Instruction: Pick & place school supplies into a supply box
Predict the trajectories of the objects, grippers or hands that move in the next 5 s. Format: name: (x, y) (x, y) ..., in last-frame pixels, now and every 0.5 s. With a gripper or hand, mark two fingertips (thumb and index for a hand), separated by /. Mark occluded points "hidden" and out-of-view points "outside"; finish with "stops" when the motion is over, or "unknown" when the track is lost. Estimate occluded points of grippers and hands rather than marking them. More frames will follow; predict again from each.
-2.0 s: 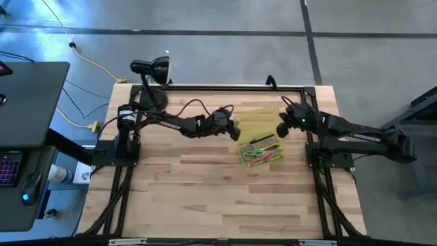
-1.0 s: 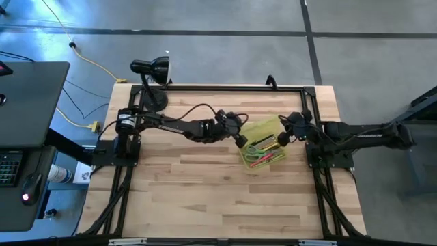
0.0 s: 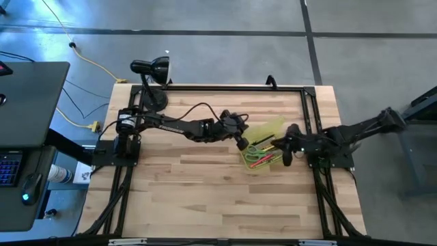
yellow-green plastic supply box: (264, 144) (264, 148) (265, 149) (264, 150) (261, 150) (258, 151) (255, 151) (253, 152) (252, 152) stops
robot's left gripper: (248, 126)/(248, 127) (251, 137)/(251, 137) (252, 153)/(252, 154) (251, 155)/(251, 156) (249, 159)/(250, 160) (251, 157)/(251, 158) (260, 167)/(260, 168) (261, 172)/(262, 173) (257, 165)/(257, 165) (258, 173)/(258, 173) (253, 169)/(253, 170)
robot's right gripper: (272, 143)/(272, 143) (272, 134)/(272, 134) (275, 144)/(275, 144) (276, 147)/(276, 147) (275, 154)/(275, 154) (271, 154)/(271, 154) (267, 155)/(267, 155) (263, 156)/(263, 156) (262, 155)/(262, 155) stops

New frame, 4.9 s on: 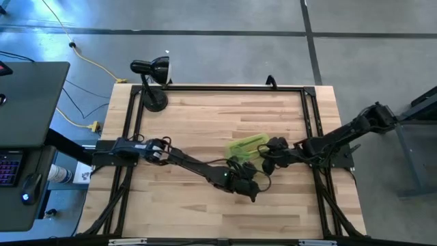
robot's left gripper: (252, 171)/(252, 171) (248, 171)/(248, 171) (245, 169)/(245, 169) (245, 169)/(246, 169) (246, 168)/(246, 168) (247, 164)/(247, 164) (249, 161)/(249, 161) (249, 159)/(249, 159) (248, 166)/(248, 166) (233, 157)/(233, 157) (198, 140)/(199, 142)
robot's right gripper: (260, 156)/(260, 156) (257, 159)/(257, 159) (257, 162)/(257, 162) (256, 158)/(256, 158) (259, 135)/(259, 135) (259, 136)/(259, 136) (258, 139)/(258, 139) (259, 141)/(259, 141) (260, 138)/(260, 138) (264, 134)/(264, 134) (280, 134)/(280, 134)

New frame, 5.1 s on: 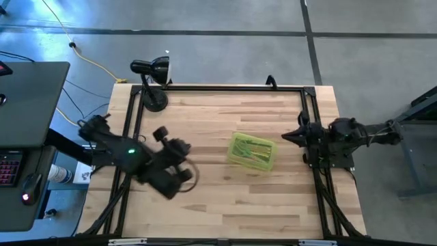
robot's left gripper: (192, 143)/(193, 145) (171, 133)/(172, 135) (185, 149)/(185, 151) (177, 141)/(176, 143) (174, 135)/(174, 137) (177, 138)/(177, 140) stops
robot's right gripper: (282, 136)/(282, 136) (284, 140)/(284, 140) (292, 147)/(292, 147) (292, 152)/(292, 152) (284, 154)/(284, 154) stops

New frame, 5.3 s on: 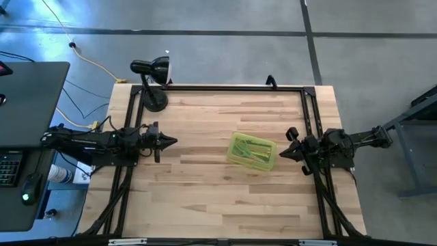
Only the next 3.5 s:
gloved human hand: outside outside outside (9, 194)/(20, 184) (17, 191)/(28, 179) stops

